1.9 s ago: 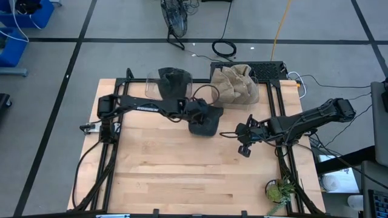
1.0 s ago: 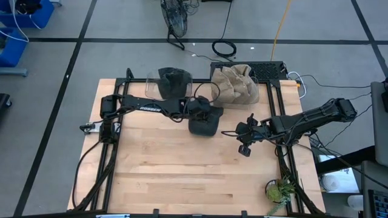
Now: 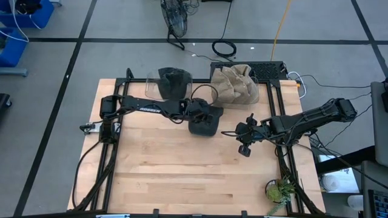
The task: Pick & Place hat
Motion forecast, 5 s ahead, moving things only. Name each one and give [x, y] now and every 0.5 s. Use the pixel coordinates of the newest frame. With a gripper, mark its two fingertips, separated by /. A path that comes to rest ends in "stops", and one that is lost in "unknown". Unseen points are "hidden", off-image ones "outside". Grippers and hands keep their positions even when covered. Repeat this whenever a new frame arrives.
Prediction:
dark baseball cap: [205, 120] [205, 120] [205, 120] [201, 128] [190, 113] [176, 93] [166, 82] [165, 79] [169, 83] [171, 86] [171, 87]
robot's left gripper: [204, 116]/[212, 119] [188, 112]/[201, 114] [190, 113]/[199, 113] [193, 118]/[194, 118] [191, 105]/[192, 105] [161, 85]/[162, 85] [155, 77]/[155, 77] [154, 74]/[154, 74] [160, 80]/[160, 80] [161, 86]/[162, 86] [158, 82]/[162, 83]
robot's right gripper: [236, 139]/[236, 139] [236, 139]/[236, 139] [236, 139]/[236, 139] [236, 139]/[236, 139] [233, 139]/[233, 139] [232, 139]/[232, 139] [230, 133]/[230, 133] [227, 129]/[227, 129] stops

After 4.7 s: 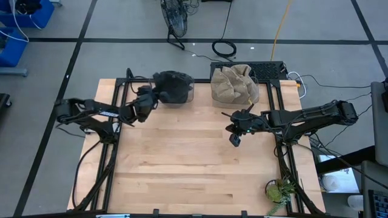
robot's left gripper: [161, 85]/[162, 85] [157, 84]/[163, 85] [156, 83]/[163, 84] [153, 81]/[159, 82] [162, 93]/[164, 94] [181, 124]/[181, 124] [182, 143]/[182, 144] [164, 135]/[164, 135] [159, 130]/[159, 130] [155, 130]/[155, 130] [150, 132]/[150, 132]
robot's right gripper: [225, 128]/[225, 128] [225, 128]/[225, 128] [224, 128]/[224, 128] [223, 128]/[223, 128] [223, 128]/[223, 128] [224, 128]/[224, 128] [220, 127]/[220, 127] [215, 127]/[215, 127] stops

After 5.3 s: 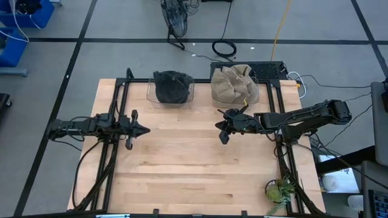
robot's right gripper: [215, 125]/[215, 125] [216, 125]/[216, 125] [228, 133]/[228, 133] [237, 136]/[237, 136] [240, 136]/[240, 136] [243, 132]/[243, 132] [243, 128]/[243, 128] stops

